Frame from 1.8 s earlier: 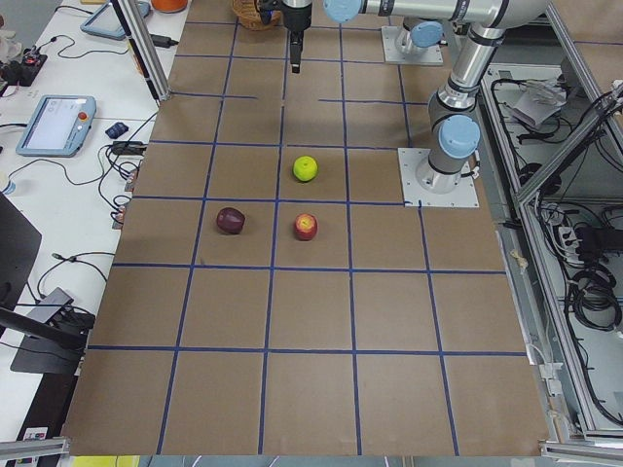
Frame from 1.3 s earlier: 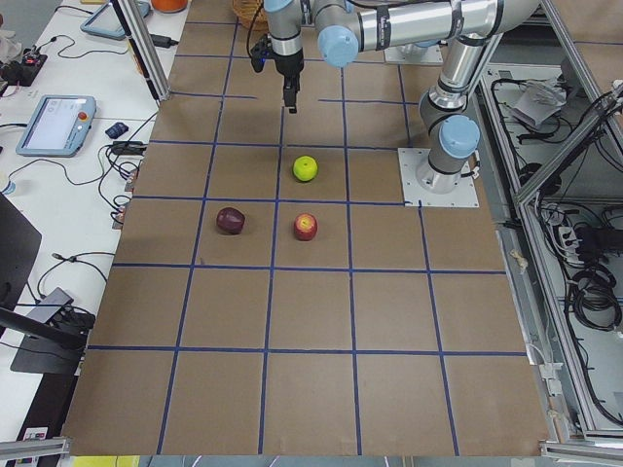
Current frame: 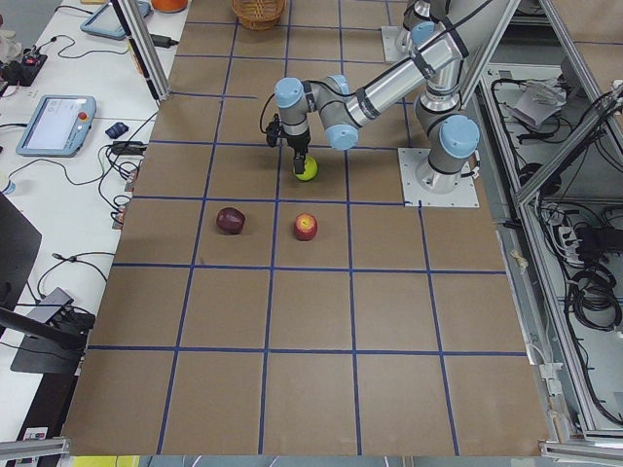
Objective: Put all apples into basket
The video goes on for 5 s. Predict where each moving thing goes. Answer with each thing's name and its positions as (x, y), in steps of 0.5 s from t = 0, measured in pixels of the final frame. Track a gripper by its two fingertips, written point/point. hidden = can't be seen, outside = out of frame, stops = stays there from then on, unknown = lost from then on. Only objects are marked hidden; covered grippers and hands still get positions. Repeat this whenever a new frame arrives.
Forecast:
green apple: (305, 168) (305, 172) (302, 167) (295, 141) (288, 115) (282, 95) stops
robot's left gripper: (303, 174)/(306, 155) (305, 180)/(307, 161) (306, 186)/(308, 167) (298, 174)/(297, 156) (286, 131)/(281, 114) (286, 101)/(283, 85) (287, 101)/(285, 86) (283, 95)/(281, 78) (271, 94)/(271, 75) (277, 150)/(281, 130) (290, 212)/(296, 189)
robot's right gripper: outside outside outside outside outside outside outside outside (291, 0)/outside (282, 30)/(285, 17) (279, 60)/(283, 46)

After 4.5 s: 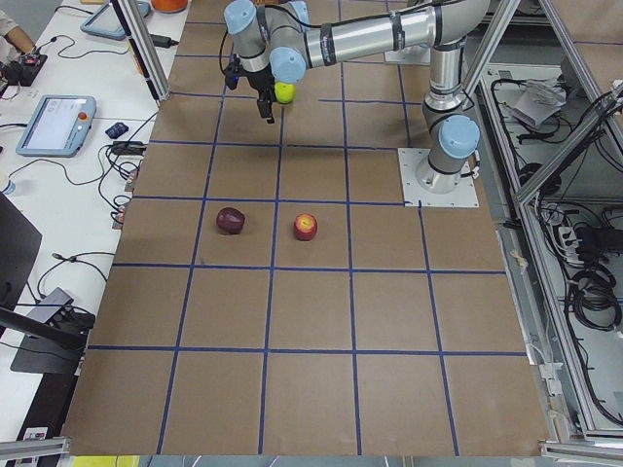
green apple: (284, 91) (284, 91) (284, 91) (284, 91) (284, 91) (282, 87) (272, 69) hidden hidden hidden hidden
red-yellow apple: (306, 227) (306, 227) (306, 227) (303, 222) (296, 213) (290, 197) (286, 157) (286, 131) (286, 108) (286, 92) (286, 93)
robot's left gripper: (277, 150)/(281, 129) (290, 212)/(296, 189) (300, 233)/(307, 211) (312, 240)/(317, 217) (306, 235)/(310, 217) (296, 204)/(300, 188) (294, 164)/(295, 150) (296, 121)/(295, 107) (290, 99)/(291, 87) (292, 103)/(294, 91) (292, 102)/(295, 86)
robot's right gripper: (282, 30)/(285, 16) (279, 59)/(283, 46) (281, 80)/(285, 66) (282, 90)/(286, 76) (280, 98)/(285, 85) (281, 99)/(285, 86) (269, 77)/(274, 65) (250, 16)/(256, 5) outside outside outside

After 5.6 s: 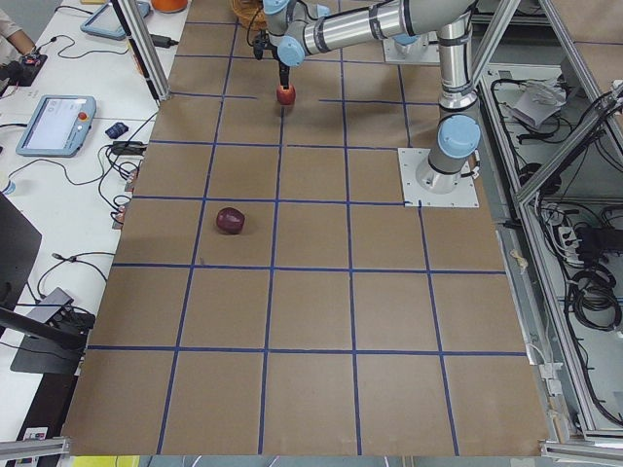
red-yellow apple: (285, 94) (285, 94) (285, 94) (285, 94) (285, 94) (285, 93) hidden hidden hidden hidden (253, 5)
dark red apple: (231, 221) (231, 221) (231, 221) (231, 221) (231, 221) (231, 221) (239, 195) (252, 155) (264, 115) (276, 97) (286, 95)
robot's left gripper: (280, 90)/(280, 72) (252, 125)/(254, 103) (229, 175)/(237, 154) (223, 215)/(232, 193) (224, 226)/(233, 205) (225, 231)/(234, 209) (226, 228)/(233, 209) (236, 189)/(242, 171) (257, 125)/(257, 109) (280, 104)/(278, 91) (290, 102)/(287, 87)
robot's right gripper: outside (252, 17)/(255, 5) (266, 64)/(275, 50) (274, 89)/(284, 75) (280, 98)/(290, 84) (285, 102)/(294, 87) (276, 93)/(284, 82) (249, 42)/(260, 33) outside outside (253, 5)/outside

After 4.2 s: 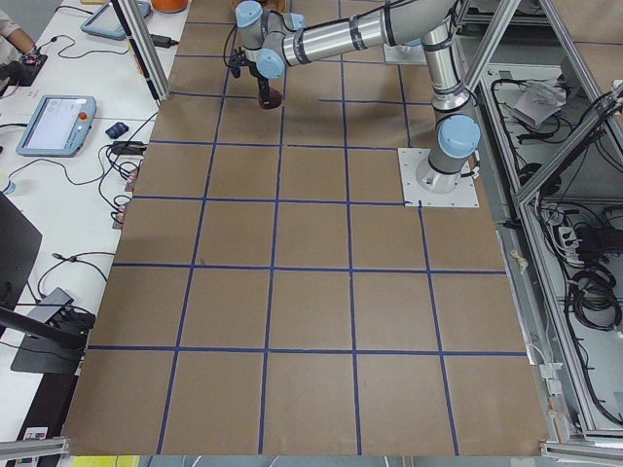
dark red apple: (270, 98) (280, 96) (290, 94) (290, 94) (290, 94) (290, 94) (290, 94) (290, 94) (290, 94) (289, 91) (284, 81)
robot's left gripper: (268, 109)/(266, 95) (287, 104)/(285, 90) (288, 98)/(285, 82) (289, 82)/(286, 63) (307, 71)/(305, 50) (303, 70)/(304, 50) (306, 74)/(308, 55) stops
robot's right gripper: outside outside (253, 7)/outside (253, 2)/outside (253, 14)/outside (264, 47)/(267, 32) (279, 76)/(280, 61) (286, 92)/(285, 77) (291, 98)/(290, 83) (289, 105)/(288, 90) (284, 105)/(284, 93)

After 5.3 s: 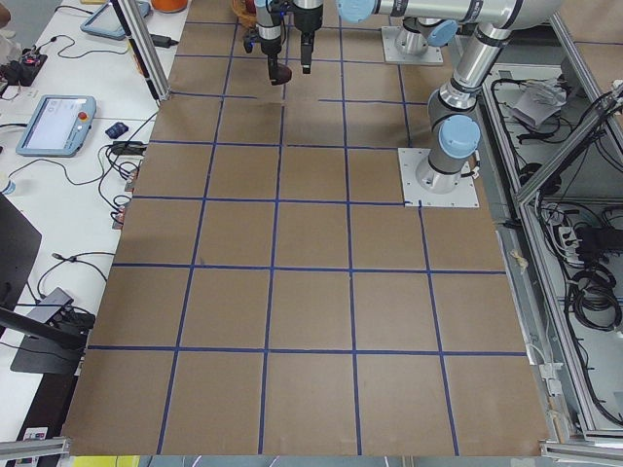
dark red apple: (280, 74) (270, 47) (260, 19) (253, 6) stops
robot's right gripper: (278, 93)/(278, 80) (258, 40)/(259, 29) (254, 7)/outside (256, 5)/outside (256, 8)/outside outside outside outside outside outside outside

